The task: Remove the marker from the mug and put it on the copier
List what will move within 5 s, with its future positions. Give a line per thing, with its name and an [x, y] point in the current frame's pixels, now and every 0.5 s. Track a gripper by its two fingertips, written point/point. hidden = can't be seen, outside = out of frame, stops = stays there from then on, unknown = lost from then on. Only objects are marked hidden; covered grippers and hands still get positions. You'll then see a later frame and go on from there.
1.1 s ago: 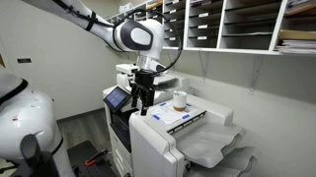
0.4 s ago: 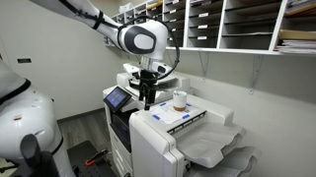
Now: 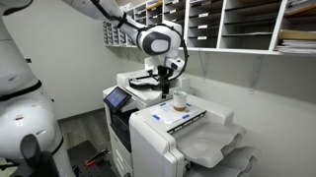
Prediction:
gripper: [164, 98]/[161, 89] [176, 90]/[177, 82] [181, 91]/[184, 87] [179, 93]/[183, 89] [176, 94]/[180, 91] [176, 97]/[181, 94] stops

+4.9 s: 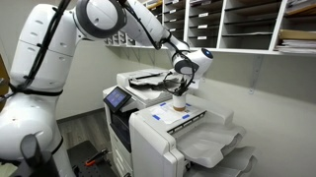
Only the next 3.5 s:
green and white marker: [179, 99] [179, 100] [179, 100] [180, 96] [176, 89] [162, 98] [156, 111] [152, 112]
gripper: [176, 97]/[179, 95] [176, 98]/[179, 96] [178, 97]/[180, 96] [178, 91]/[180, 90] [174, 82]/[175, 81] [158, 95]/[160, 94] [152, 107]/[154, 106] [151, 104]/[157, 102]

